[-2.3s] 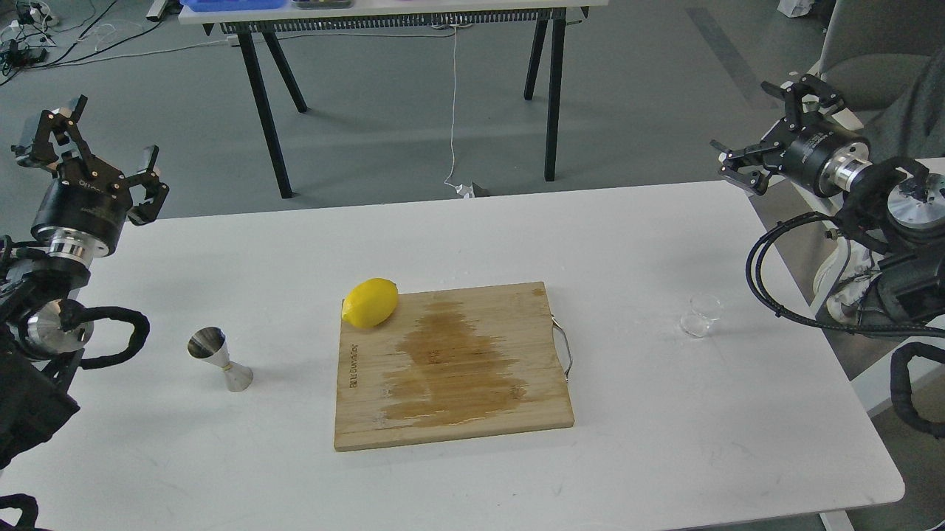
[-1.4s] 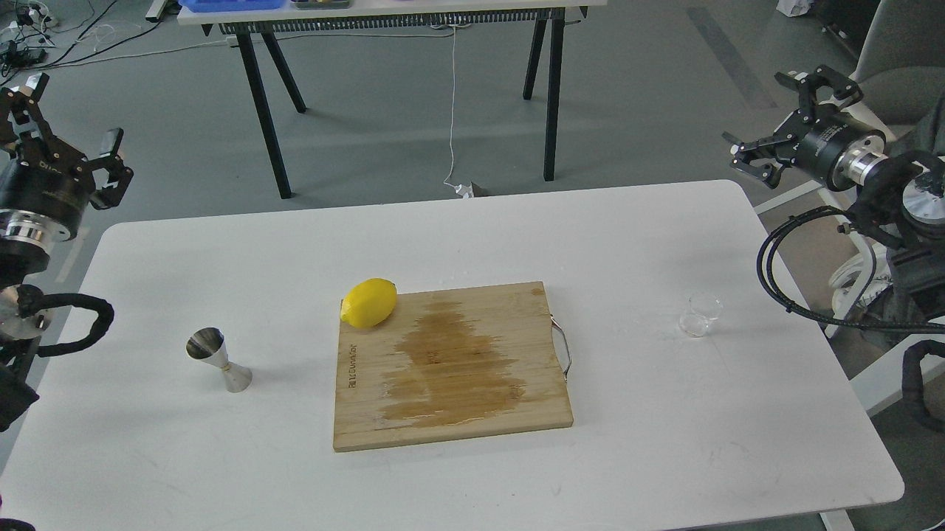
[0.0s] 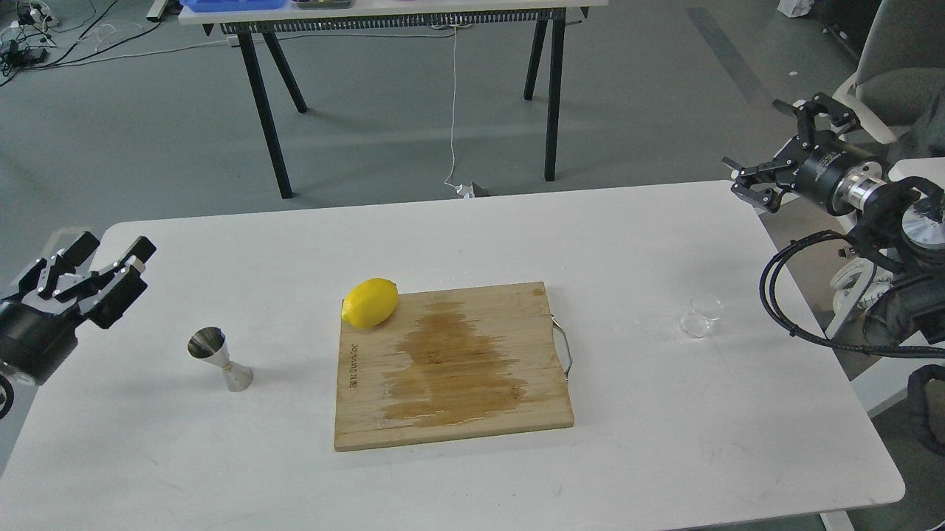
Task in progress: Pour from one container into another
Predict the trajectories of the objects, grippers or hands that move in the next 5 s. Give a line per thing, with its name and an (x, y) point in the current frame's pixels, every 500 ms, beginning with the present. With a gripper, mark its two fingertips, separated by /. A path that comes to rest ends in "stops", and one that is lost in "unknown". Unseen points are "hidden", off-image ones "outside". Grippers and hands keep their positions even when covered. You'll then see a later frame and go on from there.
steel jigger: (220, 360) (220, 360) (220, 360) (220, 360) (220, 360) (220, 360) (265, 256) (358, 178) (402, 234) (424, 288) (439, 331)
robot's left gripper: (143, 234)/(87, 229) (138, 370)/(81, 359) (202, 398)/(150, 393) (235, 372)/(186, 368) (252, 358)/(204, 354) (242, 339)/(237, 338) (258, 264)/(258, 264) (381, 161)/(379, 160) (476, 269)/(475, 268) (455, 303)/(452, 301) (458, 319)/(447, 312)
robot's right gripper: (775, 95)/(727, 147) (775, 98)/(727, 150) (783, 99)/(734, 151) (789, 98)/(740, 150) (795, 96)/(746, 148) (804, 97)/(753, 149) (806, 100)/(756, 152) (815, 61)/(760, 116) (804, 36)/(752, 95) (783, 82)/(738, 139) (779, 111)/(738, 166)

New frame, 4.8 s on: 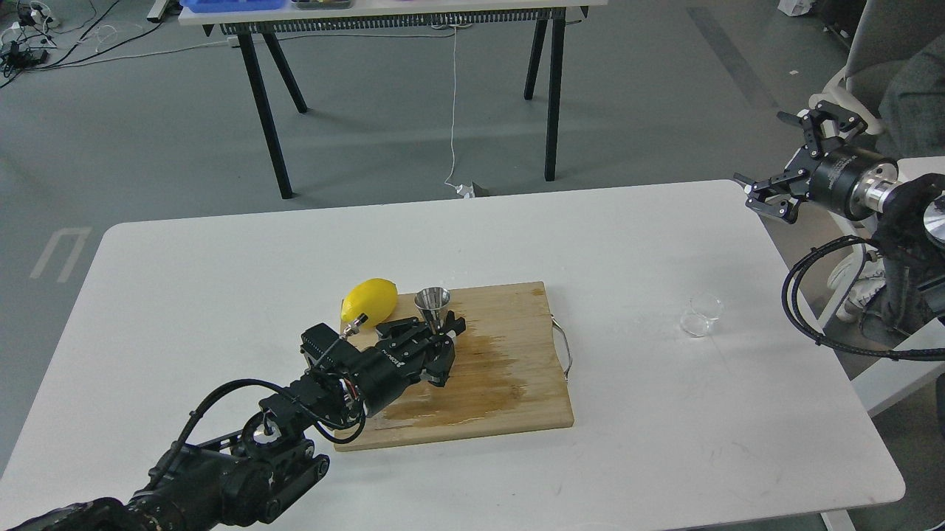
steel jigger: (437, 322) (441, 347) (447, 354) stops
robot's left gripper: (456, 315)/(449, 310) (465, 330)/(447, 318) (481, 357)/(442, 328) (481, 363)/(442, 334) (482, 359)/(442, 332) (464, 357)/(425, 331) (441, 370)/(402, 344) (276, 328)/(234, 323) (150, 168)/(163, 215) (95, 126)/(113, 177) (124, 153)/(141, 203)
robot's right gripper: (780, 108)/(738, 163) (778, 118)/(737, 173) (779, 123)/(738, 177) (780, 149)/(741, 202) (803, 163)/(765, 217) (804, 164)/(766, 218) (805, 166)/(766, 220) (808, 164)/(768, 217) (778, 159)/(737, 210) (735, 105)/(683, 148) (824, 140)/(765, 157)

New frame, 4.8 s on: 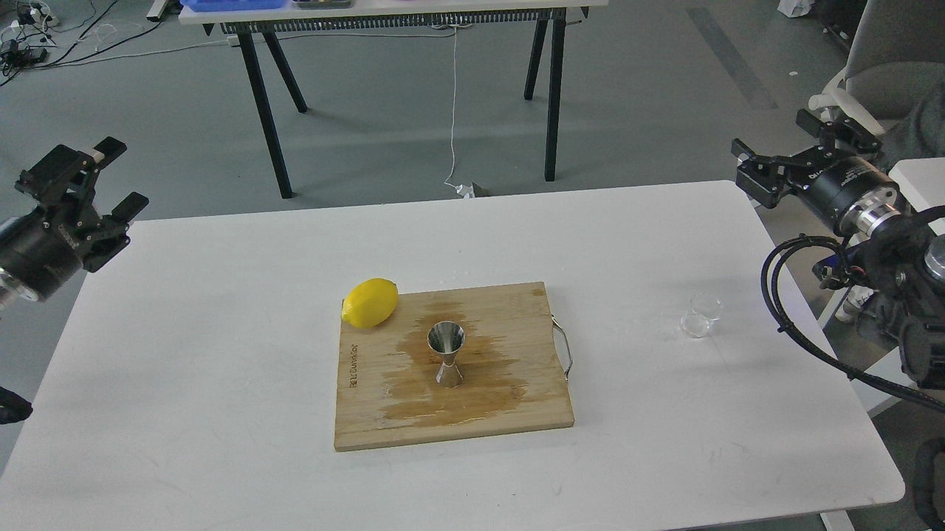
small clear glass cup: (701, 316) (701, 316) (701, 316) (701, 316) (701, 316) (701, 316) (701, 316) (701, 316) (678, 264) (594, 159) (485, 188)
robot's left gripper: (121, 144)/(139, 194) (150, 175)/(164, 223) (160, 184)/(173, 232) (162, 188)/(175, 235) (165, 195)/(177, 242) (165, 201)/(176, 248) (162, 207)/(174, 254) (160, 209)/(171, 256) (165, 210)/(176, 257) (179, 211)/(191, 257) (186, 213)/(199, 259)
robot's right gripper: (792, 96)/(731, 124) (823, 240)/(769, 251) (781, 297)/(733, 312) (745, 316)/(699, 332) (716, 304)/(672, 319) (717, 292)/(677, 305) (698, 294)/(678, 301) (692, 296)/(683, 300) (673, 254)/(665, 257) (581, 143)/(576, 152) (460, 167)/(462, 179)

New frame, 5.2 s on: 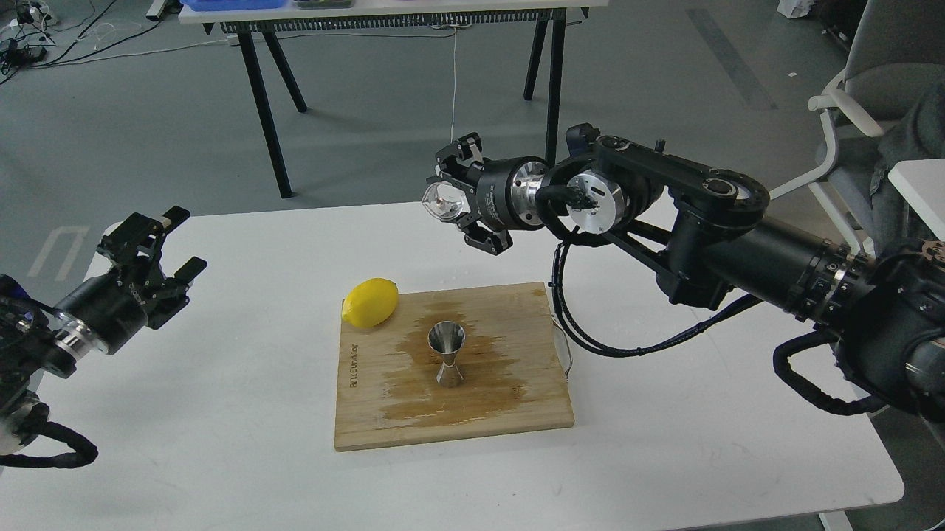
small clear glass cup: (446, 199) (445, 246) (447, 289) (441, 292) (428, 295) (427, 300) (429, 296) (431, 292) (429, 290) (431, 293) (434, 284)
robot's right gripper: (439, 185)/(442, 196) (428, 249)/(435, 258) (436, 291)/(444, 297) (432, 284)/(442, 287) (422, 293)/(431, 295) (423, 303)/(432, 303) (427, 294)/(436, 294) stops

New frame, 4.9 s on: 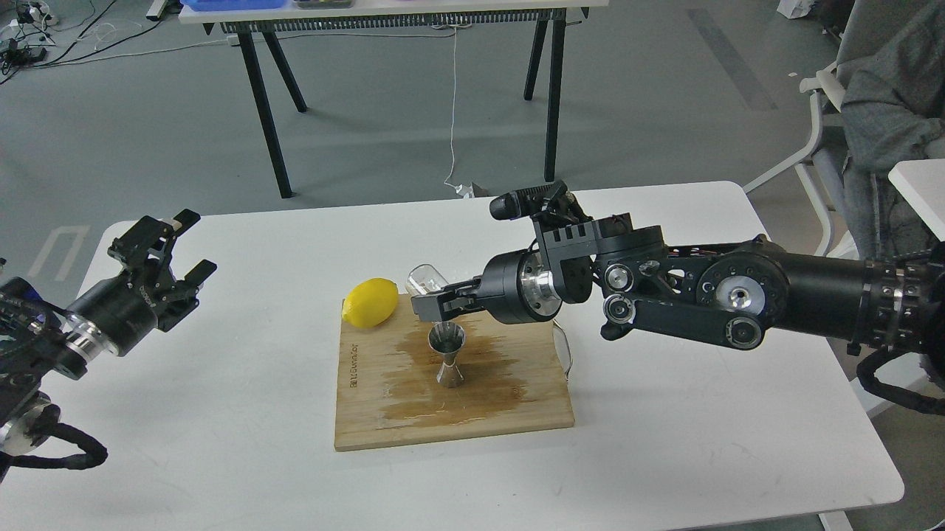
small clear glass cup: (431, 292) (458, 221) (485, 150) (644, 131) (723, 249) (717, 296) (712, 309) (710, 314) (708, 315) (705, 317) (702, 321)
robot's left gripper: (197, 216)/(209, 262) (197, 215)/(209, 262) (199, 217)/(211, 263) (214, 215)/(226, 261) (215, 216)/(228, 261) stops
robot's right gripper: (430, 295)/(438, 293) (417, 286)/(425, 286) (438, 145)/(442, 156) (658, 105)/(650, 113) (722, 239)/(713, 242) (716, 277)/(707, 280) (709, 290)/(699, 293) (709, 291)/(694, 297) (709, 289)/(688, 297) (715, 288)/(681, 301) (718, 286)/(671, 304)

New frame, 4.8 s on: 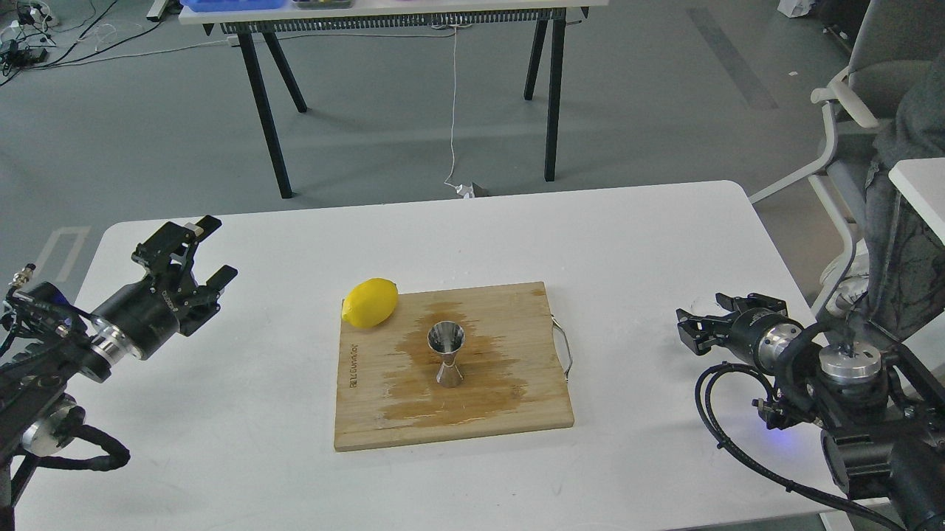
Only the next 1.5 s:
robot's right gripper: (718, 287)/(674, 303) (718, 278)/(669, 296) (728, 204)/(676, 228) (771, 72)/(715, 127)

